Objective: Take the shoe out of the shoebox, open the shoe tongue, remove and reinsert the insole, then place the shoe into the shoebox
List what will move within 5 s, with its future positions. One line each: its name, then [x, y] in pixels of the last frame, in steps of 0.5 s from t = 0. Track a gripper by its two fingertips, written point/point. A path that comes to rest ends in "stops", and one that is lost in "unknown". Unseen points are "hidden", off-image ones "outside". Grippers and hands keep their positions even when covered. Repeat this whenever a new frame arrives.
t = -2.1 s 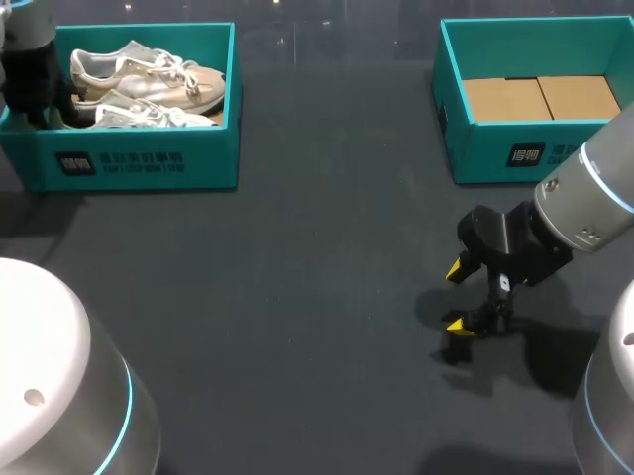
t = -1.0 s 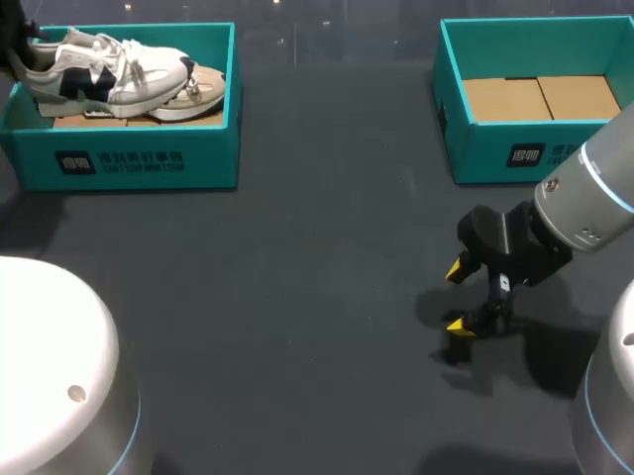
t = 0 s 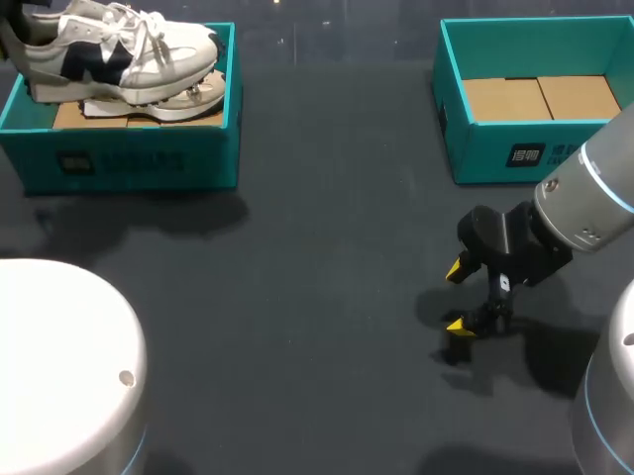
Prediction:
white and navy sneaker: [112, 58] [146, 100] [180, 142] [204, 184] [228, 227] [251, 259] [275, 278] [302, 299] [315, 304] [329, 309] [337, 311]
robot's left gripper: [16, 59]/[6, 58] [46, 98]/[36, 97] [75, 143]/[64, 142] [105, 185]/[95, 184] [112, 209]/[101, 208] [129, 237]/[119, 237] [163, 268]/[153, 267] [198, 285]/[189, 284] [221, 293]/[213, 292] [236, 300]/[227, 299] [244, 303]/[229, 301]

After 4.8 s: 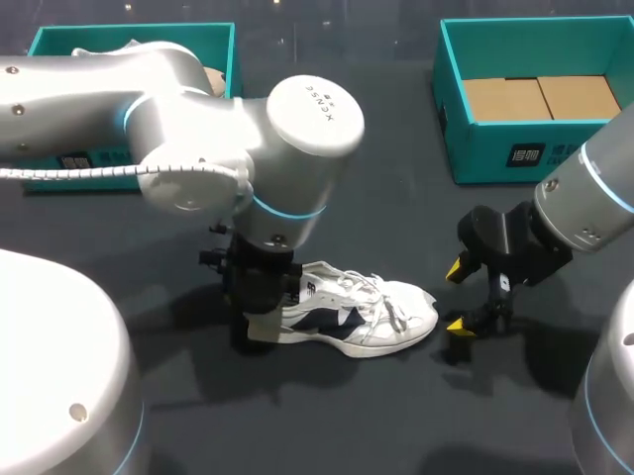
robot's left gripper: [240, 301]/[232, 300] [260, 297]/[219, 295] [242, 259]/[181, 273] [207, 255]/[147, 278] [186, 253]/[135, 284] [191, 258]/[151, 296] [174, 272]/[146, 315] [164, 276]/[142, 321] [185, 280]/[167, 325] [204, 276]/[191, 319] [221, 277]/[212, 320]

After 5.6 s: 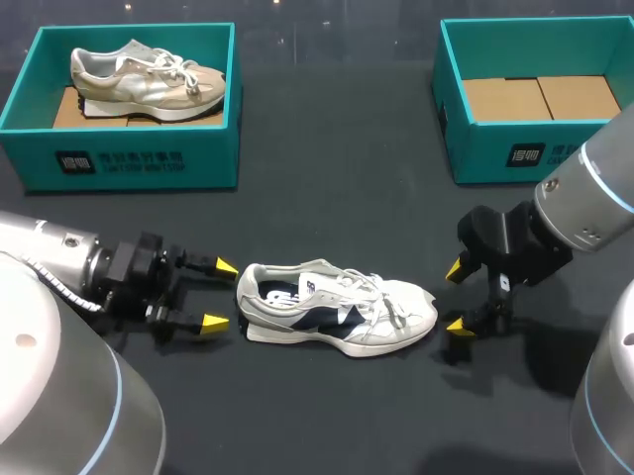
robot's left gripper: [235, 280]/[226, 323] [249, 285]/[240, 328] [261, 287]/[251, 330] [269, 290]/[260, 333] [267, 288]/[260, 331] [275, 290]/[271, 332] [280, 290]/[276, 333] [284, 291]/[281, 333] stops

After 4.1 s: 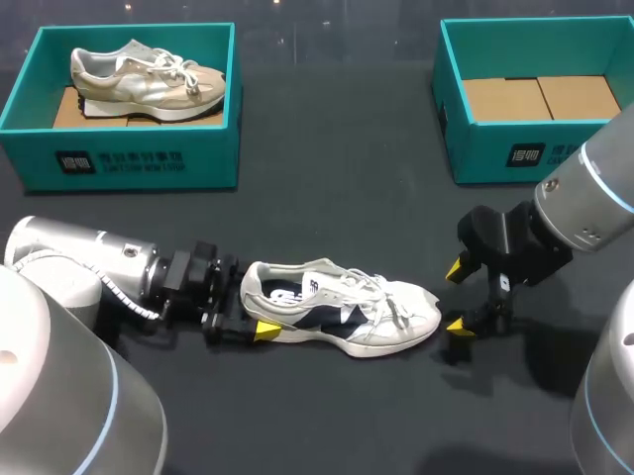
robot's right gripper: [452, 333]/[451, 287] [452, 333]/[451, 287] [451, 330]/[451, 284] [405, 285]/[431, 254] [374, 270]/[423, 255] [321, 270]/[382, 278] [307, 274]/[369, 278] [306, 274]/[367, 273] [300, 283]/[358, 278] [284, 287]/[340, 279] [290, 295]/[344, 280]

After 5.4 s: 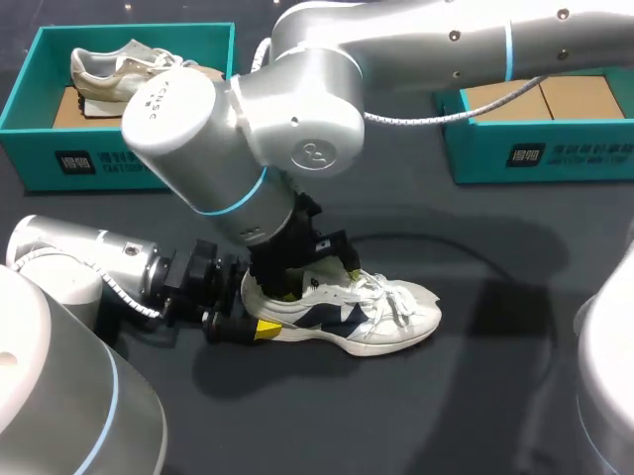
robot's right gripper: [300, 298]/[351, 280] [310, 303]/[359, 283] [320, 301]/[370, 281] [338, 292]/[365, 284] [352, 288]/[354, 288] [374, 282]/[376, 282] [384, 285]/[386, 286] [396, 292]/[398, 293] [403, 292]/[413, 295] [405, 289]/[431, 295] [416, 270]/[444, 274]

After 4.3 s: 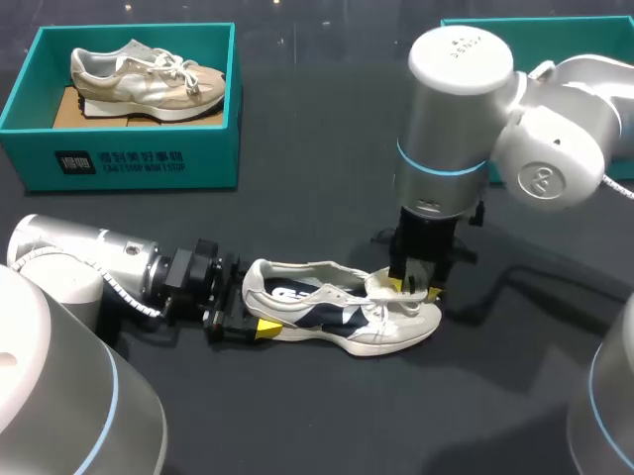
robot's right gripper: [401, 290]/[425, 295] [414, 284]/[441, 289] [411, 248]/[440, 251] [365, 208]/[371, 207] [339, 214]/[339, 214] [311, 245]/[311, 245] [301, 265]/[301, 264] [301, 272]/[301, 272] [299, 275]/[299, 275] [308, 292]/[308, 292] [327, 301]/[327, 300]

